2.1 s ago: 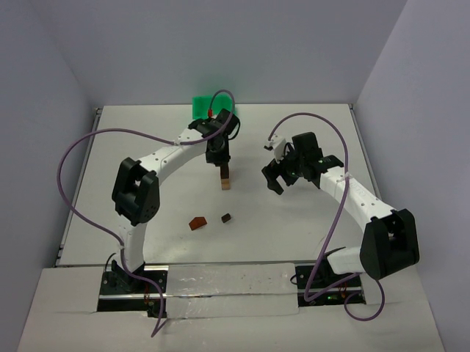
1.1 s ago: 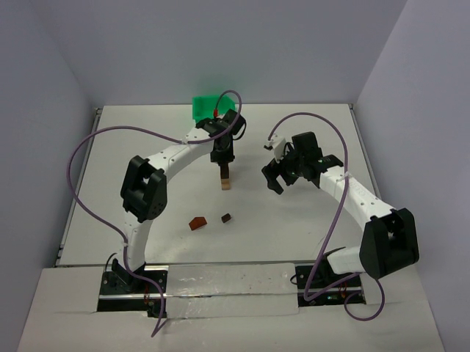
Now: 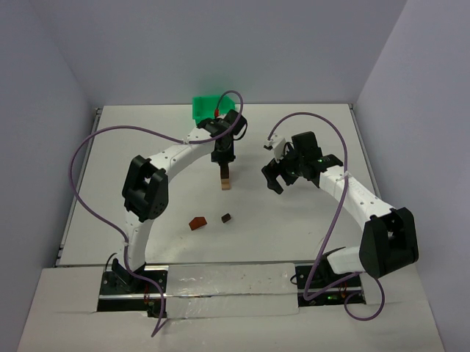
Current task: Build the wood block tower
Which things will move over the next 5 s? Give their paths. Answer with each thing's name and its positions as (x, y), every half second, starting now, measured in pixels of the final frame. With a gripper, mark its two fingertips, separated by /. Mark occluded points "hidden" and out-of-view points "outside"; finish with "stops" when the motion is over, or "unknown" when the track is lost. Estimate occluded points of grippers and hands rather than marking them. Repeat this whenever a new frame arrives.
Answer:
left gripper: (220, 161)/(227, 161) (220, 161)/(228, 161) (219, 161)/(228, 161) (214, 161)/(233, 161) (198, 147)/(231, 151) (146, 103)/(164, 133) (144, 114)/(163, 143) (143, 118)/(162, 147) stops
right gripper: (281, 193)/(292, 183) (281, 193)/(292, 183) (281, 193)/(292, 183) (280, 193)/(291, 183) (275, 197)/(287, 188) (239, 217)/(255, 222) (226, 224)/(241, 218) (222, 222)/(231, 216) (232, 212)/(240, 210) (270, 178)/(278, 177) (267, 162)/(274, 160)

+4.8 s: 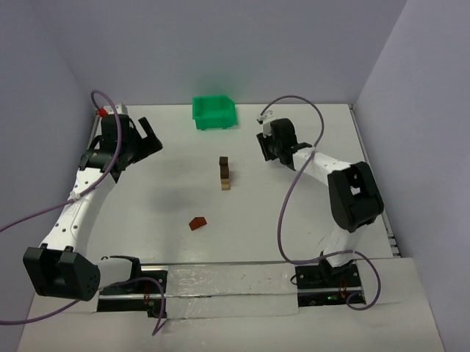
left gripper: (142, 118)/(161, 147) (141, 117)/(159, 146) (140, 117)/(159, 146) (142, 117)/(160, 147) (150, 119)/(166, 150) (153, 120)/(168, 151) (154, 120)/(168, 151) (150, 119)/(166, 149) (144, 118)/(161, 147) (139, 117)/(158, 147) (139, 117)/(158, 146)
right gripper: (266, 160)/(273, 158) (270, 167)/(277, 164) (274, 177)/(288, 171) (279, 179)/(294, 172) (283, 172)/(296, 164) (282, 173)/(292, 166) (281, 175)/(288, 171) (269, 173)/(276, 171) (246, 169)/(254, 167) (217, 173)/(225, 172) (212, 174)/(220, 173)

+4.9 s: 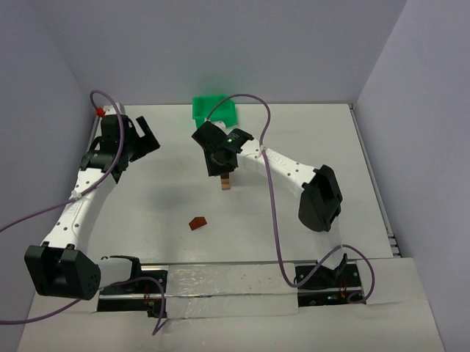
left gripper: (139, 117)/(158, 147) (140, 116)/(159, 144) (140, 116)/(159, 144) (140, 116)/(159, 144) (139, 115)/(159, 144) (138, 115)/(158, 144) (138, 115)/(158, 143) (137, 115)/(157, 143) (137, 114)/(157, 143) (137, 114)/(157, 143) (158, 140)/(163, 170)
right gripper: (211, 175)/(219, 174) (220, 167)/(228, 167) (220, 167)/(228, 167) (220, 167)/(228, 167) (220, 170)/(228, 170) (220, 172)/(228, 172) (220, 170)/(228, 170) (220, 169)/(228, 169) (219, 170)/(229, 169) (213, 170)/(237, 169) (219, 170)/(240, 166)

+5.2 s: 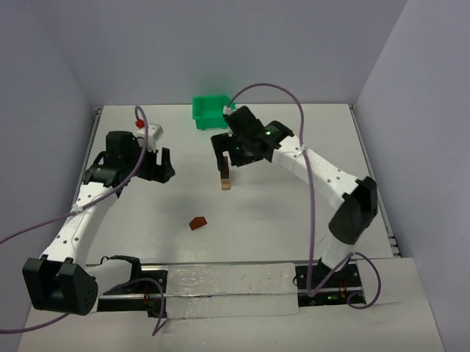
reddish-brown roof-shaped block: (198, 223) (198, 223) (198, 223) (198, 223) (198, 223) (198, 223) (205, 214) (223, 187) (224, 170) (220, 164) (221, 163)
left gripper: (166, 150)/(166, 181) (214, 210)/(193, 231) (217, 217)/(193, 234) (218, 215)/(195, 230) (220, 212)/(196, 226) (214, 218)/(194, 230) (213, 210)/(200, 221) (229, 181)/(217, 194) (231, 169)/(218, 167) (227, 162)/(214, 161) (228, 159)/(215, 159)
right gripper: (221, 169)/(242, 164) (270, 151)/(288, 151) (270, 153)/(288, 152) (269, 153)/(286, 152) (268, 153)/(285, 152) (267, 154)/(285, 153) (267, 153)/(284, 152) (265, 151)/(283, 151) stops

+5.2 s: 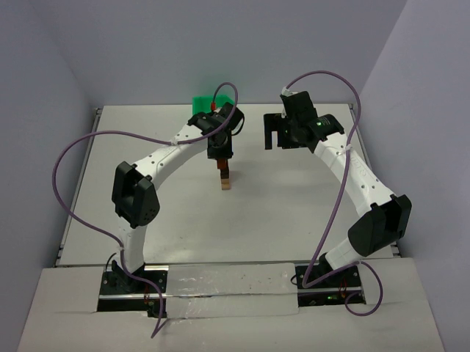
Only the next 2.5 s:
left gripper: (228, 158)/(215, 158) (230, 159)/(216, 159) (230, 159)/(217, 159) (231, 160)/(217, 160) (235, 159)/(210, 159) (234, 159)/(199, 154)

